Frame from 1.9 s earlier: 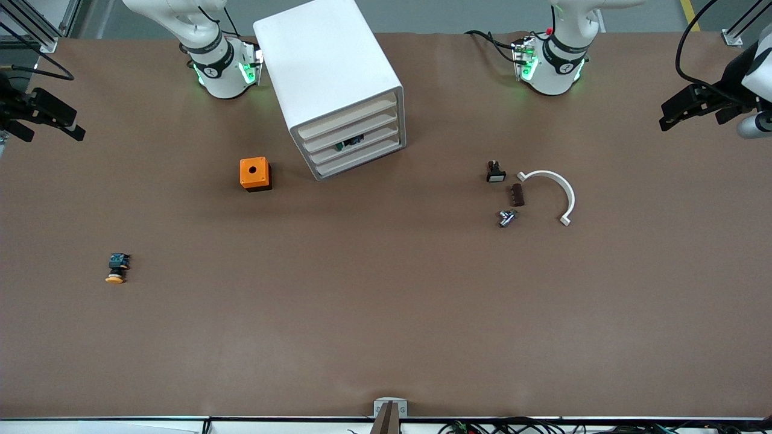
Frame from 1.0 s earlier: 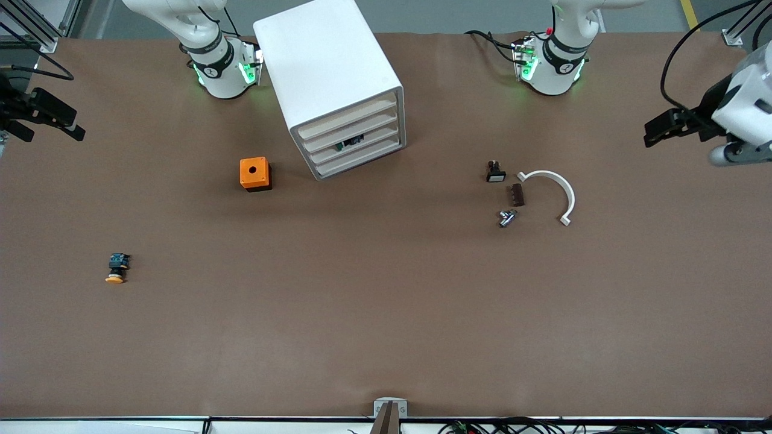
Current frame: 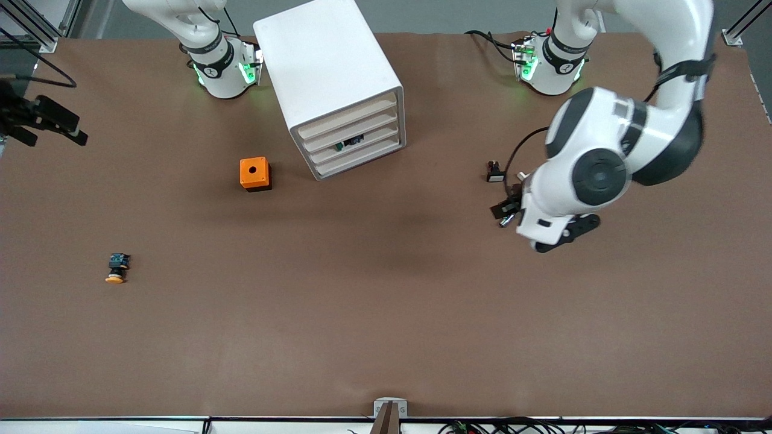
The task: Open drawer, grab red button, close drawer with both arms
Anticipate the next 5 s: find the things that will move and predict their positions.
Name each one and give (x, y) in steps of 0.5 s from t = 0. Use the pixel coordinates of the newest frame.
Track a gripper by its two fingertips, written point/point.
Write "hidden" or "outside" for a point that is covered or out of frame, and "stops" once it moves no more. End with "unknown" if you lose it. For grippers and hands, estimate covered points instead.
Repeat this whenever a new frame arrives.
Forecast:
white drawer: (338, 101) (338, 101) (338, 101) (338, 101) (338, 101) (340, 105) (352, 131) (361, 154) stops
red push button: hidden hidden hidden hidden hidden hidden (358, 145) (364, 170) stops
robot's left gripper: (503, 207)/(539, 190) (433, 198)/(456, 171) (391, 166)/(395, 133) (376, 153)/(370, 126) (366, 138)/(359, 119) (364, 131)/(362, 127) (383, 162)/(382, 158) (400, 189)/(398, 178) (427, 221)/(421, 191) (465, 245)/(462, 211) (486, 252)/(486, 213)
robot's right gripper: (39, 143)/(85, 142) (70, 176)/(112, 176) (66, 186)/(106, 188) (93, 183)/(133, 191) (109, 179)/(147, 193) (114, 177)/(150, 194) (123, 153)/(155, 179) (183, 136)/(204, 171) (306, 138)/(326, 169) (343, 152)/(363, 180) (353, 153)/(373, 179)

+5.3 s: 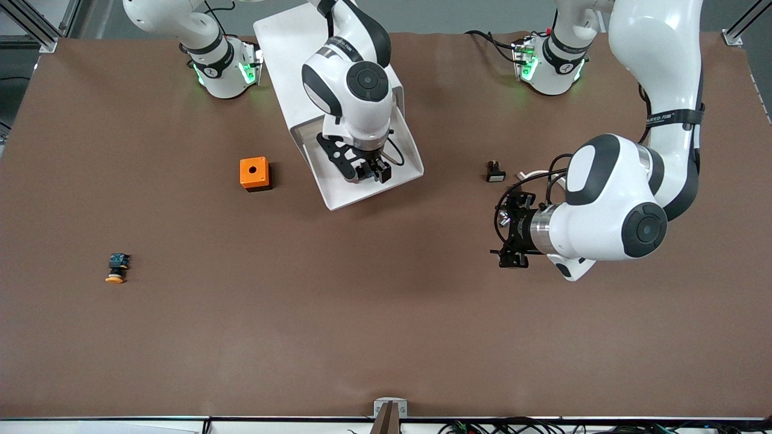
white drawer: (361, 154) (361, 154) (361, 154) (361, 154) (361, 154) (361, 154) (360, 154) (358, 150) (352, 136) (345, 119) (340, 106)
red push button: (364, 170) (364, 170) (364, 170) (352, 175) (290, 202) (207, 238) (172, 250) (157, 259) (147, 271) stops
robot's left gripper: (494, 250)/(498, 210) (504, 248)/(511, 208) (494, 242)/(512, 206) (495, 239)/(521, 208) (492, 235)/(521, 206) (468, 224)/(499, 200) (402, 220)/(435, 206) (369, 194)/(402, 187) (358, 181)/(391, 176) (343, 159)/(376, 155) (335, 144)/(367, 140)
robot's right gripper: (357, 151)/(378, 177) (357, 154)/(376, 178) (360, 161)/(373, 178) (360, 164)/(370, 176) (287, 193)/(302, 204) (203, 229)/(220, 235) (165, 242)/(181, 245) (154, 254)/(170, 255) (140, 269)/(155, 268) (140, 267)/(156, 266) (147, 266)/(162, 266)

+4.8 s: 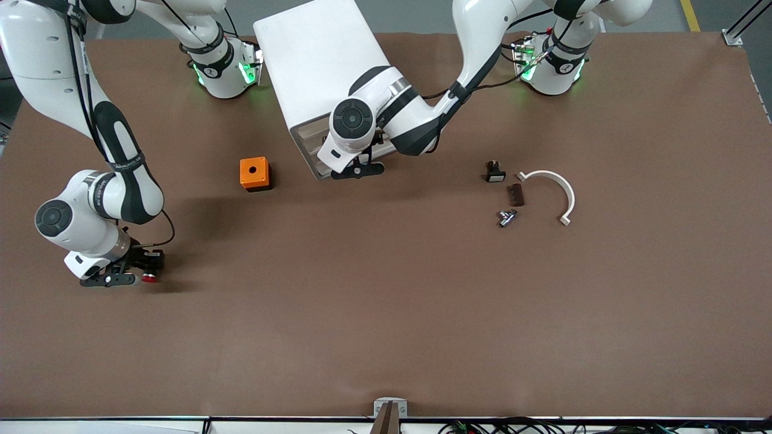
robot's left gripper: (336, 146)/(368, 142) (341, 155)/(373, 148) (427, 225)/(460, 208) (544, 237)/(583, 218) (633, 202)/(679, 185) (655, 157)/(708, 145) (647, 122)/(699, 113) (642, 124)/(693, 116) (646, 132)/(697, 124) (644, 140)/(695, 134) (643, 138)/(694, 133)
robot's right gripper: (144, 266)/(159, 266) (151, 266)/(168, 266) (138, 262)/(170, 256) (118, 230)/(152, 228) (85, 185)/(123, 181) (58, 174)/(98, 173) (32, 154)/(75, 154) (59, 148)/(104, 150) (42, 129)/(89, 130) (42, 125)/(90, 123) (28, 116)/(77, 112)

